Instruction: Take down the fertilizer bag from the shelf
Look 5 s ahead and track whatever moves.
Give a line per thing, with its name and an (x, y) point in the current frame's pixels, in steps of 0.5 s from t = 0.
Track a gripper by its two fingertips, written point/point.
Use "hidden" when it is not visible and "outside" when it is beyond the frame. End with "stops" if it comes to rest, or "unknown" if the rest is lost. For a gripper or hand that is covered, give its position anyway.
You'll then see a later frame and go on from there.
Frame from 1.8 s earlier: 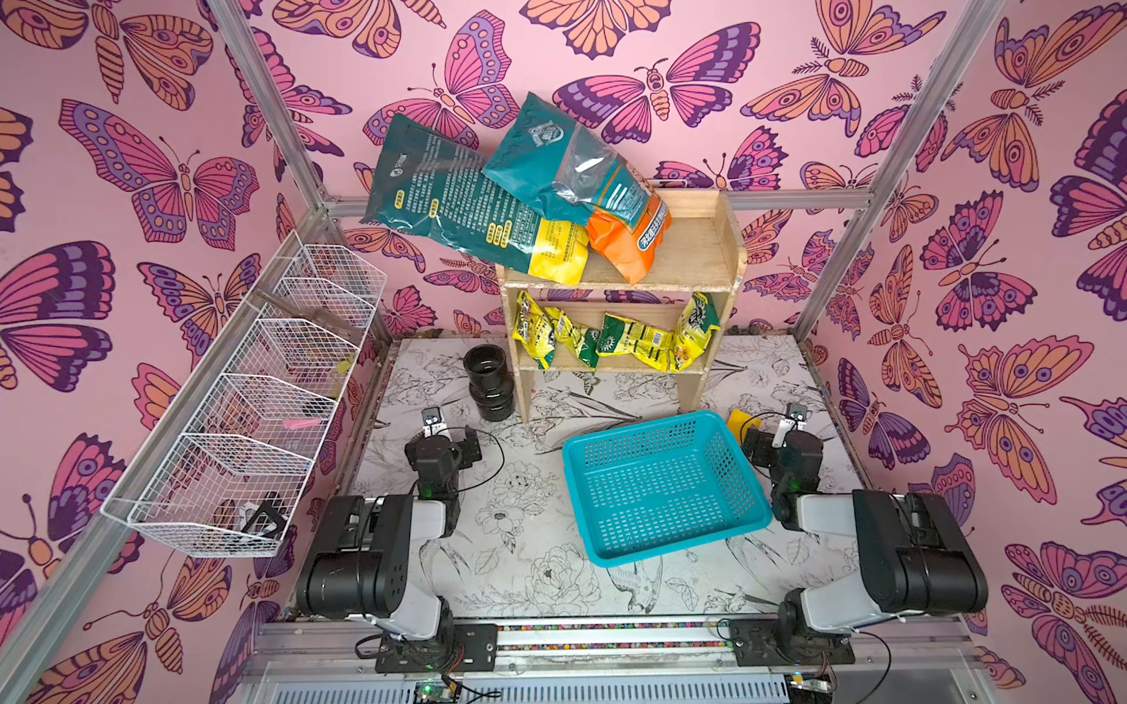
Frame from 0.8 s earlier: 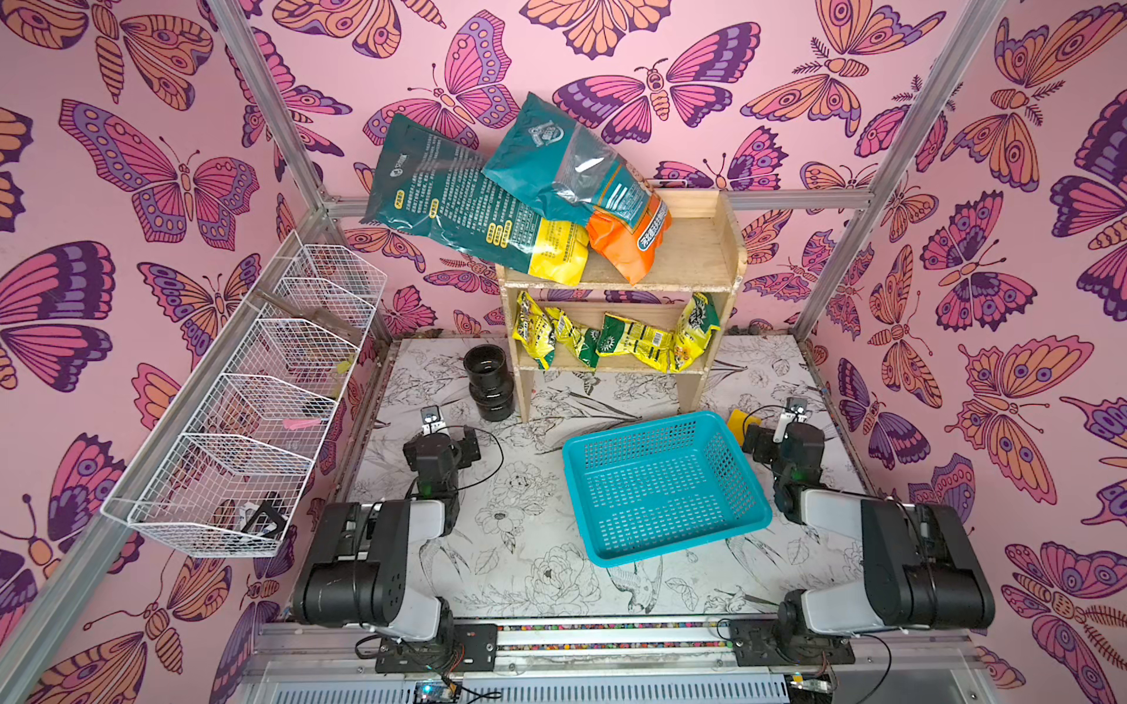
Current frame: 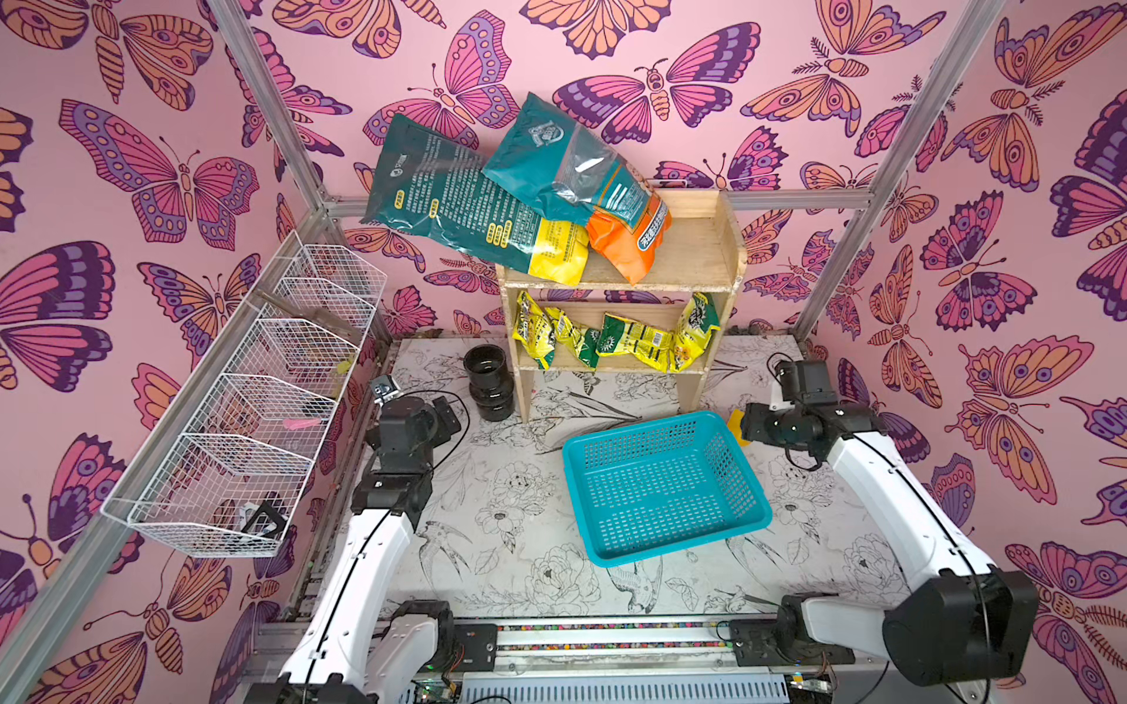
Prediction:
turquoise plastic basket: (666, 484) (666, 484) (662, 480) (649, 475) (633, 480) (620, 488) stops
robot's left gripper: (392, 424)/(439, 402) (407, 436)/(452, 415) (407, 433)/(451, 412) (405, 432)/(451, 411) (403, 432)/(449, 410) (402, 432)/(447, 410) (401, 434)/(446, 411) (415, 411)/(458, 387) (446, 348)/(487, 328) (471, 342)/(509, 324) (473, 344)/(511, 326)
robot's right gripper: (742, 426)/(772, 432) (728, 458)/(752, 461) (729, 461)/(744, 463) (726, 462)/(735, 462) (702, 478)/(711, 478) (695, 484)/(710, 484) (684, 448)/(729, 447) (664, 395)/(713, 381) (612, 302)/(662, 279) (593, 283)/(644, 249) (604, 258)/(654, 225)

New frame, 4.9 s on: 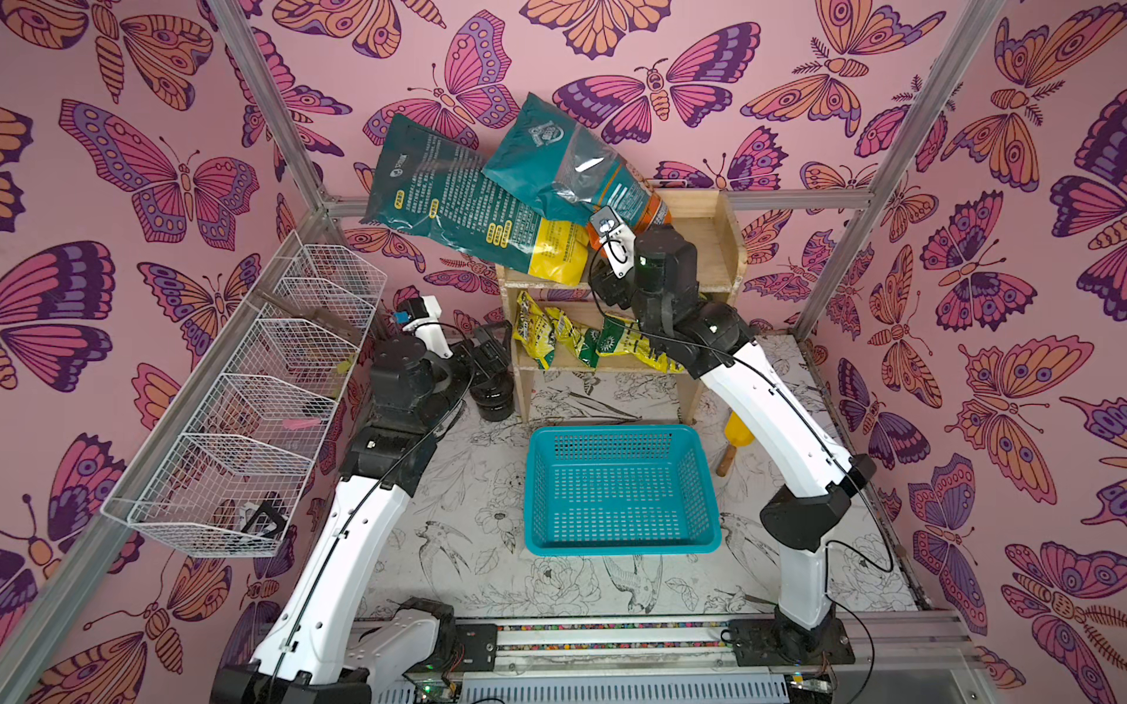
teal and orange fertilizer bag: (578, 183) (579, 181) (580, 176) (582, 171) (588, 178) (585, 214) (579, 225) (583, 312) (564, 370) (553, 438) (556, 451)
robot's left gripper: (473, 343)/(510, 325) (474, 344)/(511, 327) (474, 347)/(512, 329) (487, 338)/(521, 321) (493, 327)/(524, 310) (536, 286)/(556, 271) (542, 292)/(557, 284) (490, 339)/(507, 342) (440, 395)/(469, 387) (434, 409)/(467, 395) (438, 423)/(472, 407)
robot's right gripper: (602, 262)/(652, 228) (617, 248)/(652, 227) (631, 235)/(641, 231) (636, 236)/(648, 232) (650, 240)/(662, 235) (654, 267)/(666, 261) (661, 283)/(675, 275) (655, 359)/(668, 352) (631, 418)/(642, 411) (616, 471)/(626, 464) (609, 490)/(618, 484)

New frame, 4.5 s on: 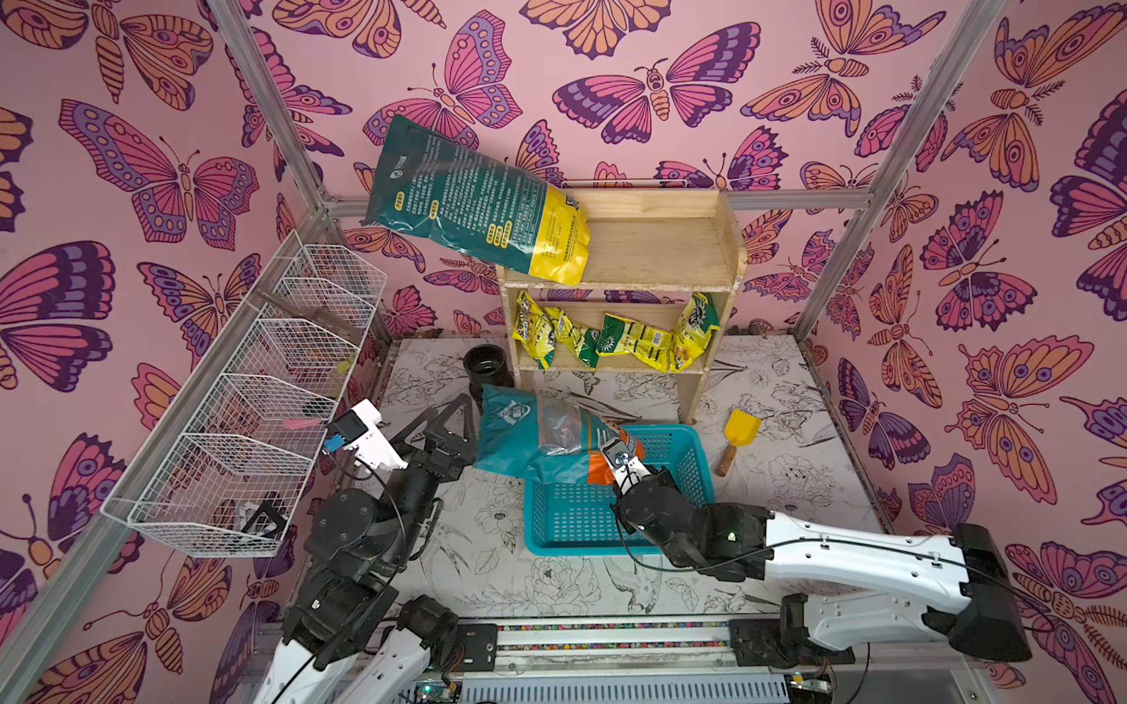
turquoise plastic basket: (622, 488) (622, 488) (617, 487) (608, 485) (606, 484) (606, 484) (606, 484) (606, 484) (602, 483) stops
teal and orange fertilizer bag: (553, 438) (556, 452) (557, 461) (560, 470) (562, 477) (564, 477) (567, 477) (565, 462) (546, 450) (530, 455) (528, 462)
robot's left gripper: (434, 410)/(468, 396) (438, 424)/(472, 407) (447, 428)/(480, 410) (464, 455)/(494, 429) (482, 474)/(511, 446) (498, 472)/(520, 458) (516, 466)/(517, 466) (527, 427)/(528, 427) (520, 418)/(521, 418) (489, 411)/(521, 405) (471, 372)/(517, 364)
robot's right gripper: (614, 471)/(623, 464) (610, 492)/(619, 486) (604, 504)/(629, 490) (591, 493)/(636, 470) (596, 473)/(645, 450) (597, 466)/(647, 442) (599, 463)/(649, 440) stops

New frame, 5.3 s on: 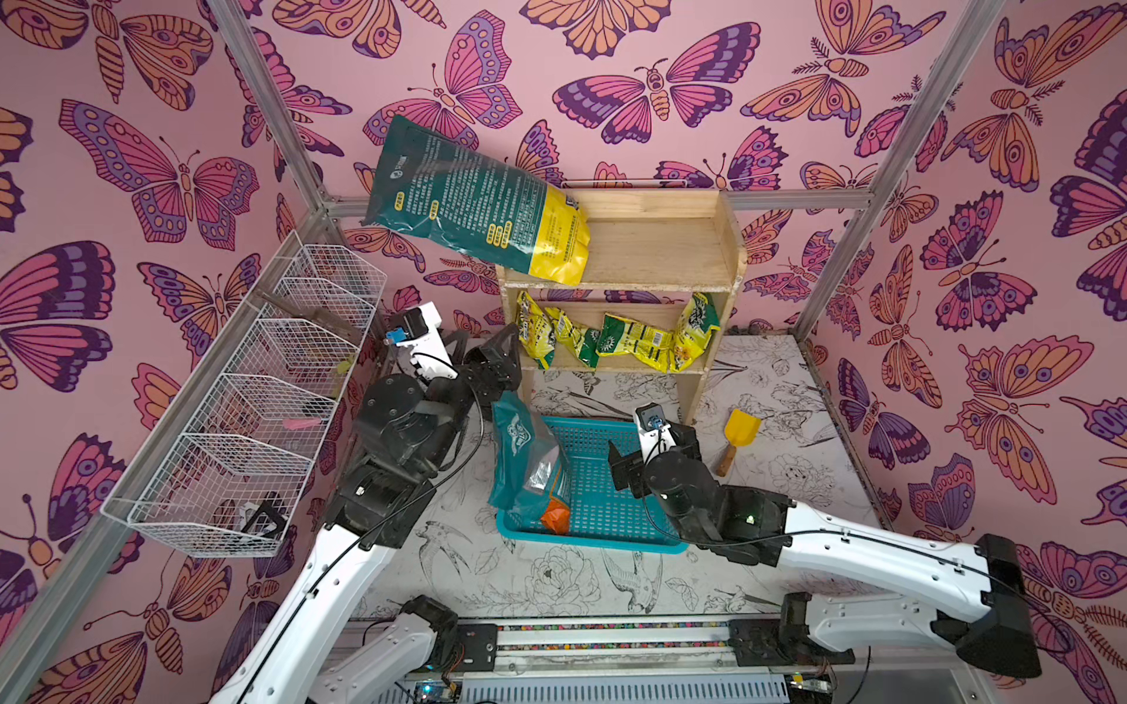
dark green and yellow fertilizer bag: (472, 206) (472, 206) (491, 204) (509, 203) (516, 202) (528, 202) (543, 207) (561, 216) (577, 296) (578, 367) (586, 414)
robot's left gripper: (465, 332)/(515, 326) (416, 264)/(460, 242) (427, 211)/(459, 184) (444, 231)/(471, 203) (456, 201)/(474, 173) (487, 182)/(487, 181) (519, 178)/(522, 176) (544, 177)/(548, 177) (567, 271)/(572, 273) (573, 353)/(578, 355) (589, 389)/(594, 391)
robot's right gripper: (611, 443)/(662, 423) (608, 437)/(659, 416) (606, 441)/(655, 418) (610, 436)/(660, 414) (608, 438)/(657, 415) (613, 435)/(663, 413) (608, 437)/(657, 413) (617, 427)/(668, 406) (682, 404)/(737, 404) (677, 414)/(730, 414) (675, 419)/(727, 420)

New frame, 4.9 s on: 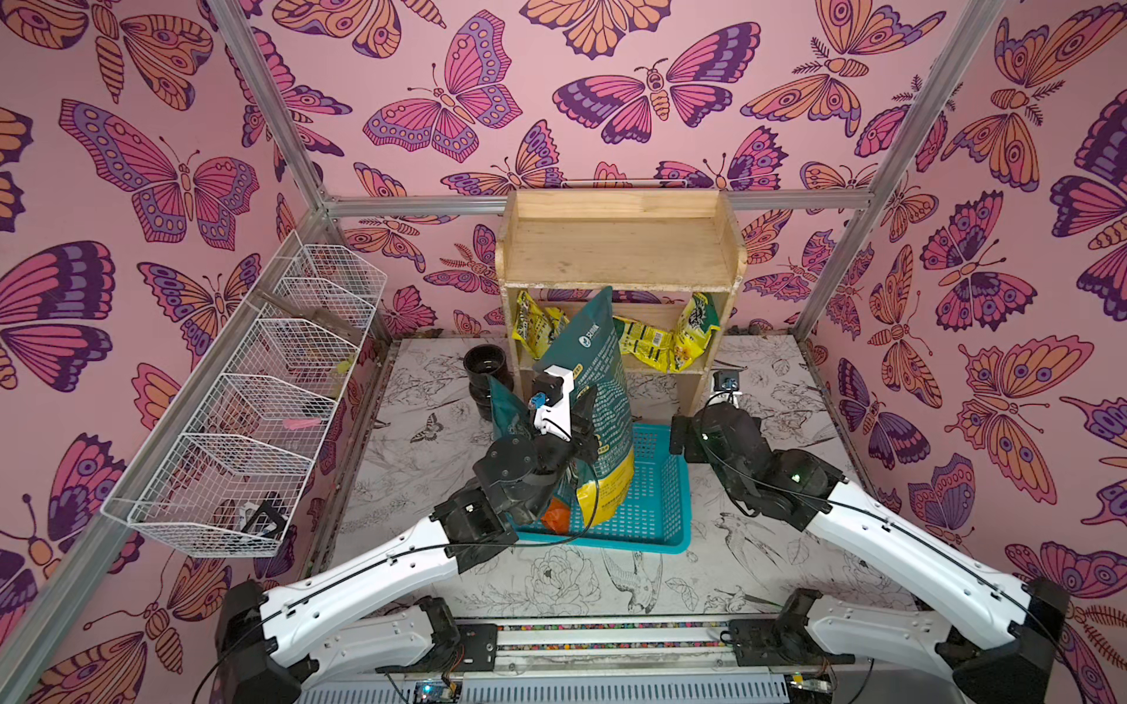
dark green and yellow fertilizer bag: (585, 408) (590, 439) (581, 462) (574, 469) stops
robot's left gripper: (589, 384)/(594, 385) (611, 429)/(616, 431) (563, 441)/(607, 450) (510, 407)/(576, 413) (454, 371)/(521, 370) (445, 376)/(495, 363) (477, 377)/(504, 367) (503, 361)/(526, 354) (512, 349)/(534, 341) (521, 344)/(546, 334) (535, 343)/(539, 342)
robot's right gripper: (675, 418)/(728, 419) (669, 423)/(721, 422) (664, 426)/(715, 424) (652, 435)/(700, 431) (636, 408)/(679, 398) (613, 386)/(639, 375) (605, 389)/(630, 377) (630, 394)/(658, 385) (633, 399)/(661, 390) (634, 403)/(662, 394) (635, 409)/(663, 399)

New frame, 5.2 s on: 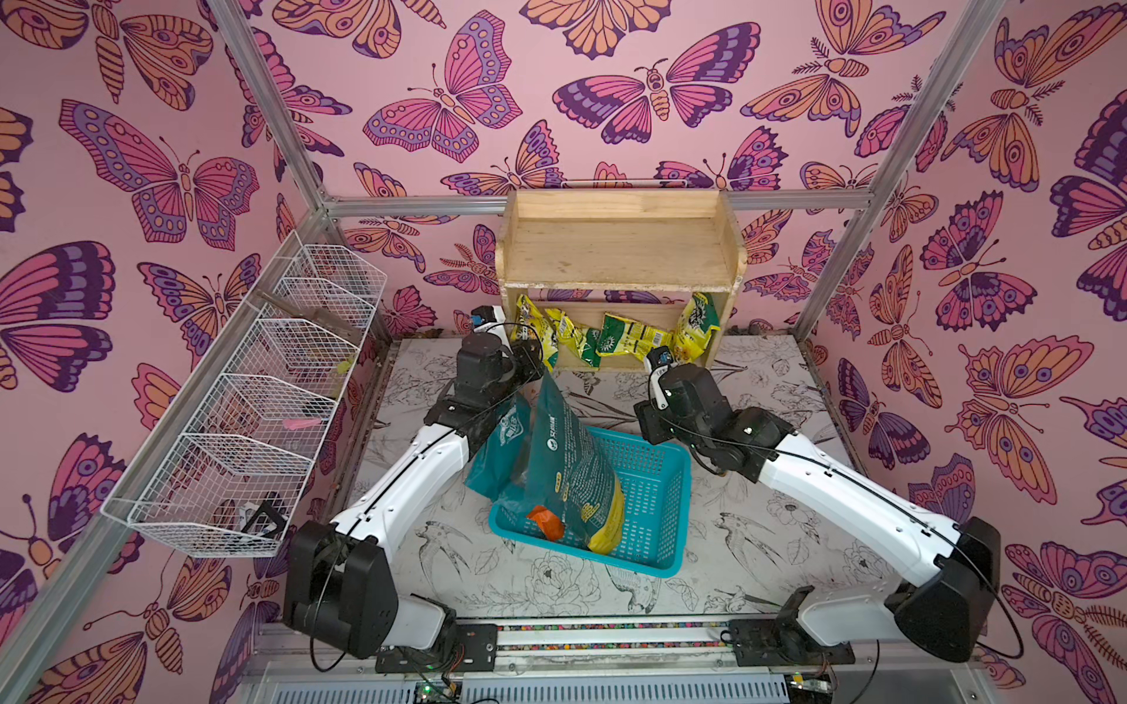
small yellow fertilizer packet: (535, 331) (529, 329) (526, 333) (537, 354) (573, 406) (600, 454) (614, 467) (630, 484) stops
robot's left gripper: (536, 344)/(540, 343) (531, 331)/(535, 330) (524, 339)/(528, 338) (536, 359)/(539, 358) (583, 424)/(587, 424) (605, 461)/(610, 461) (602, 464)/(630, 466) (583, 443)/(618, 447) (502, 381)/(548, 376) (460, 384)/(502, 367) (456, 399)/(493, 380)
robot's right gripper: (635, 409)/(663, 399) (634, 410)/(661, 400) (636, 407)/(664, 398) (642, 405)/(671, 397) (676, 395)/(709, 392) (677, 398)/(711, 396) (675, 400)/(708, 397) (669, 403)/(701, 400) (634, 394)/(665, 386) (585, 385)/(612, 371) (557, 361)/(591, 340)

